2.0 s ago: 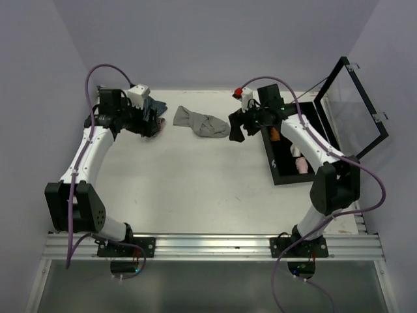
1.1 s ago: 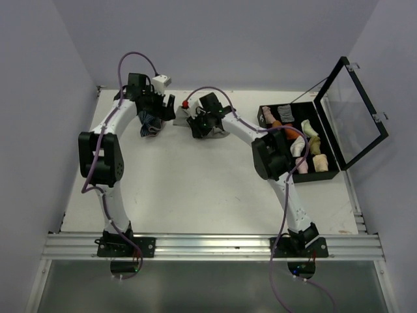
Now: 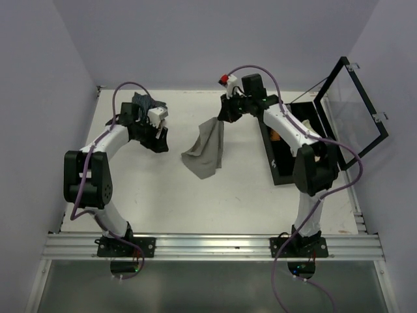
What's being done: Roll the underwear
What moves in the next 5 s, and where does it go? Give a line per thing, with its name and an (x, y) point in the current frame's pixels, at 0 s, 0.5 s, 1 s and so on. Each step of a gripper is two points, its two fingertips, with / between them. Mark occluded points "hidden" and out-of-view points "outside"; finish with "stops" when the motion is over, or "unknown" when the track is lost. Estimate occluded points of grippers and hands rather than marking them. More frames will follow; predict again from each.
grey underwear: (206, 149) (215, 146) (215, 145) (210, 144) (203, 144) (201, 145) (199, 144) (200, 147) (199, 157) (207, 170) (209, 146)
robot's left gripper: (157, 142)/(168, 149) (177, 142)/(185, 153) (192, 144)/(198, 155) (193, 150)/(193, 150) (172, 153)/(176, 156) (172, 146)/(178, 152) (171, 149)/(176, 155) (177, 153)/(177, 153) (174, 155)/(174, 155) (180, 138)/(180, 138) (173, 121)/(182, 122)
robot's right gripper: (219, 118)/(219, 118) (229, 132)/(235, 130) (226, 157)/(228, 156) (224, 157)/(226, 157) (226, 157)/(228, 156) (202, 172)/(206, 164) (198, 160)/(198, 160) (211, 164)/(211, 164) (222, 159)/(222, 159) (229, 134)/(229, 134) (234, 138)/(238, 136)

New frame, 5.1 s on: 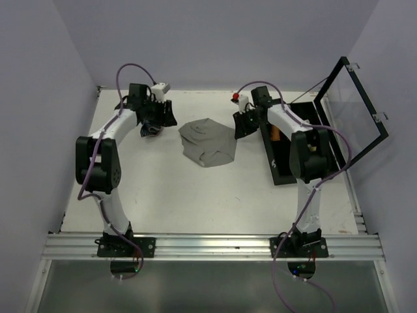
grey underwear: (209, 142) (209, 142) (212, 143) (217, 143) (223, 152) (225, 155) (218, 150) (209, 144) (206, 149) (213, 175) (215, 183)
robot's left gripper: (169, 121)/(178, 124) (183, 143)/(190, 149) (182, 146)/(189, 152) (184, 157)/(184, 157) (184, 131)/(187, 134) (194, 149)/(198, 154) (198, 158)/(201, 164) (194, 149)/(194, 149) (179, 165)/(179, 166) (180, 141)/(184, 145) (202, 153)/(203, 155)
robot's right gripper: (235, 138)/(238, 136) (224, 140)/(228, 138) (228, 138)/(229, 137) (238, 136)/(238, 136) (248, 164)/(248, 164) (252, 163)/(252, 163) (251, 162)/(251, 162) (244, 152)/(244, 152) (238, 165)/(238, 165) (250, 177)/(250, 177) (250, 173)/(250, 173)

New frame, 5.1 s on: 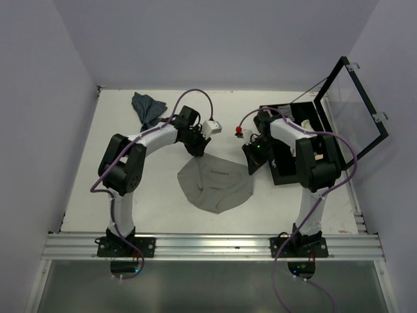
grey underwear: (215, 183) (213, 177) (211, 174) (207, 169) (204, 166) (202, 165) (200, 163) stops
robot's left gripper: (202, 153)/(202, 155) (178, 145)/(181, 147) (184, 131)/(188, 136) (183, 148)/(185, 151) (175, 143)/(180, 148) (179, 146)/(184, 150) (173, 144)/(179, 147) (174, 142)/(180, 145) (172, 142)/(178, 145) (171, 144)/(177, 148) (164, 141)/(171, 144)
robot's right gripper: (250, 173)/(250, 173) (248, 168)/(248, 168) (240, 157)/(240, 157) (242, 149)/(242, 149) (239, 146)/(241, 145) (220, 145)/(220, 144) (222, 144)/(222, 144) (220, 141)/(220, 140) (220, 137)/(220, 137) (228, 142)/(228, 142) (228, 134)/(230, 134)

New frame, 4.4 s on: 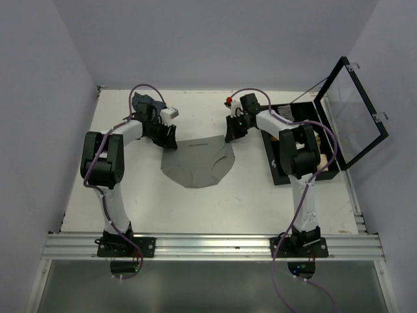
grey underwear: (198, 162) (198, 162) (198, 162) (198, 162) (198, 161) (199, 161) (200, 160) (200, 160) (200, 159) (196, 150) (195, 147)
robot's left gripper: (171, 144)/(177, 147) (165, 139)/(172, 143) (164, 144)/(169, 146) (164, 144)/(167, 145) (165, 144)/(168, 145) (165, 144)/(168, 145) (165, 144)/(168, 145) (166, 143)/(168, 144) (168, 142)/(168, 142) (174, 115)/(180, 119) (165, 124)/(173, 131)
robot's right gripper: (226, 141)/(226, 141) (228, 134)/(231, 133) (227, 139)/(229, 138) (234, 140)/(235, 140) (221, 137)/(225, 135) (222, 139)/(225, 138) (229, 136)/(231, 135) (231, 136)/(231, 136) (236, 142)/(236, 142) (240, 151)/(240, 151) (231, 136)/(231, 135)

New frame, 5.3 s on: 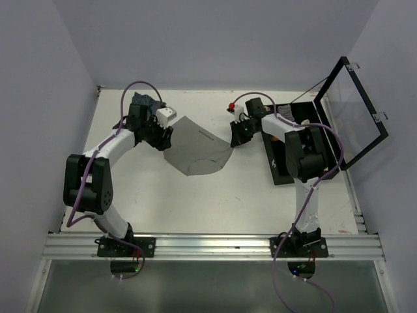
grey underwear: (196, 148) (195, 170) stops
robot's left gripper: (163, 139)/(171, 145) (162, 145)/(169, 152) (169, 144)/(174, 149) (171, 149)/(174, 156) (187, 124)/(191, 130) (195, 131)/(198, 137) (194, 134)/(195, 136) (196, 139)/(196, 139) (193, 136)/(197, 142) (192, 132)/(196, 138) (191, 138)/(192, 139)
robot's right gripper: (231, 146)/(231, 146) (224, 191)/(224, 191) (215, 159)/(216, 158) (223, 162)/(224, 160) (223, 139)/(226, 137) (220, 142)/(224, 139) (218, 141)/(220, 140) (217, 143)/(217, 143) stops

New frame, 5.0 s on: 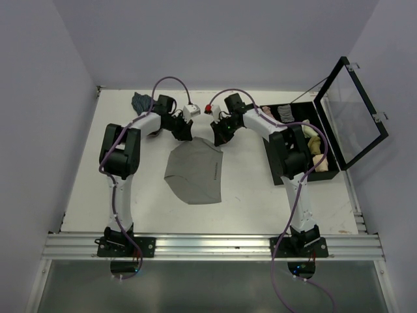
grey underwear: (195, 171) (195, 171) (195, 171) (196, 176) (196, 182) (199, 187) stops
robot's left gripper: (191, 138)/(192, 139) (192, 139)/(192, 139) (189, 143)/(189, 143) (185, 151)/(185, 151) (181, 159)/(181, 159) (178, 176)/(178, 176) (175, 177)/(176, 182) (177, 166)/(178, 169) (192, 191)/(192, 194) (195, 194)/(195, 197) (197, 197)/(197, 197)
robot's right gripper: (215, 145)/(215, 145) (217, 141)/(217, 141) (216, 143)/(216, 143) (216, 152)/(216, 152) (214, 168)/(214, 168) (217, 187)/(217, 187) (220, 196)/(220, 192) (215, 190)/(215, 190) (212, 183)/(212, 183) stops

